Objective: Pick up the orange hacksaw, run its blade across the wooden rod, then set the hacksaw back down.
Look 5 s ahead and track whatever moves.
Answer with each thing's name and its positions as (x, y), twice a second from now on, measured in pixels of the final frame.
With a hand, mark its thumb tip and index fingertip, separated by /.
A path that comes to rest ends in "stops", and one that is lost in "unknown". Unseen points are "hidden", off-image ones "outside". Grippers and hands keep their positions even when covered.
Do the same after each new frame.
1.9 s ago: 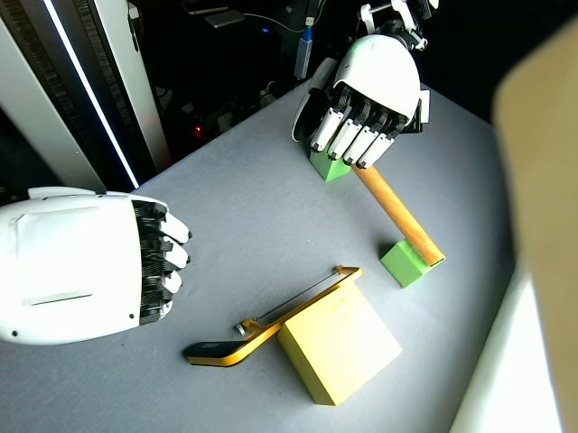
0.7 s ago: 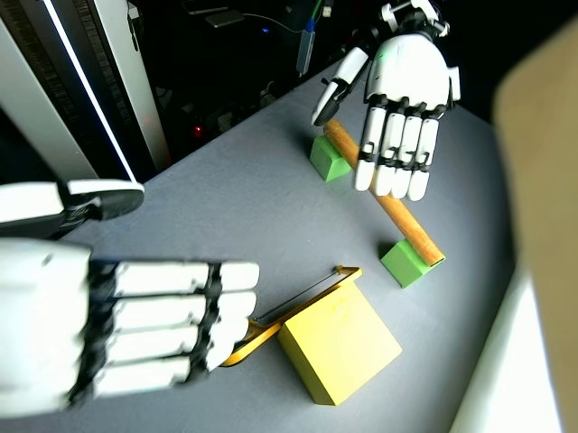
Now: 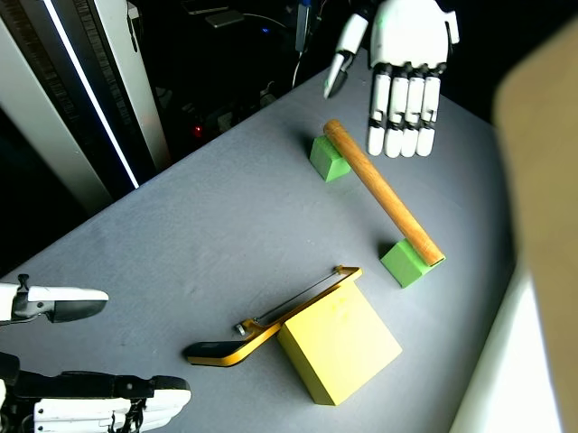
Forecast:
left white robot hand: (107, 300)/(189, 391) (116, 317)/(181, 415) (145, 309)/(205, 390) (136, 341)/(210, 431) (166, 328)/(218, 401) (133, 345)/(205, 392) (161, 362)/(236, 410) (206, 331)/(278, 373) (223, 327)/(291, 367) (238, 328)/(302, 367) (246, 328)/(308, 368)
right white robot hand: (328, 97)/(374, 153) (321, 67)/(358, 120) (304, 53)/(322, 110) (297, 73)/(317, 132) (304, 86)/(328, 142) (304, 94)/(331, 148) stops

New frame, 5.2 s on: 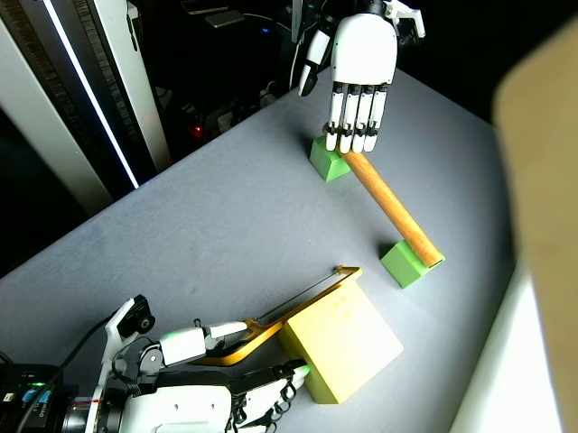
orange hacksaw: (270, 321) (270, 321) (270, 321) (266, 318) (258, 307) (248, 273) (250, 256) (256, 242) (277, 233) (318, 230) (352, 225)
left white robot hand: (247, 327)/(309, 367) (249, 324)/(309, 367) (251, 321)/(310, 366) (249, 322)/(307, 364) (243, 318)/(296, 348) (235, 277)/(265, 281) (233, 260)/(256, 261) (232, 250)/(252, 252) (251, 242)/(271, 245) (296, 238)/(319, 240) (333, 232)/(358, 234)

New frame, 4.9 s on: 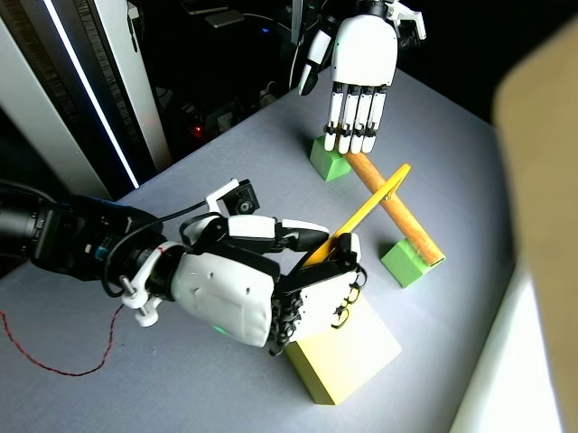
orange hacksaw: (348, 226) (370, 223) (376, 218) (380, 207) (392, 189) (397, 177) (379, 185) (352, 195) (336, 208) (294, 238) (255, 260)
left white robot hand: (328, 234)/(353, 235) (354, 226)/(379, 227) (358, 219)/(382, 221) (356, 209)/(378, 210) (372, 189)/(392, 188) (381, 173)/(402, 172) (361, 189)/(382, 186) (337, 206)/(357, 204) (323, 217)/(345, 214) (281, 239)/(302, 239) (241, 261)/(259, 264)

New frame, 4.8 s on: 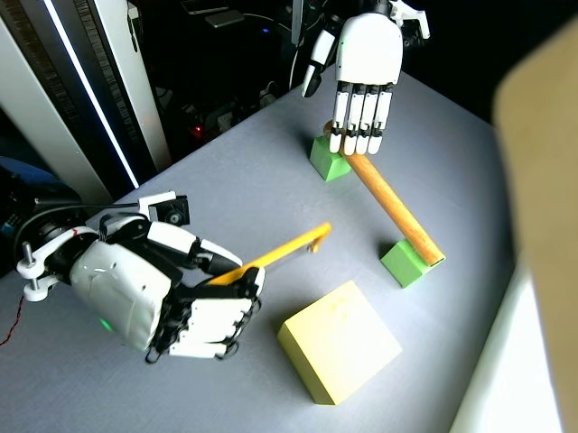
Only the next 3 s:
orange hacksaw: (253, 267) (257, 250) (240, 263) (235, 256) (231, 252) stops
left white robot hand: (242, 265)/(260, 269) (240, 253)/(256, 256) (219, 268)/(233, 272) (214, 254)/(235, 288) (214, 229)/(250, 283) (221, 187)/(284, 245) (227, 153)/(312, 215)
right white robot hand: (304, 97)/(334, 152) (305, 98)/(335, 154) (287, 90)/(300, 147) (280, 83)/(288, 139) (275, 77)/(279, 132) (271, 74)/(275, 129) (268, 71)/(271, 127)

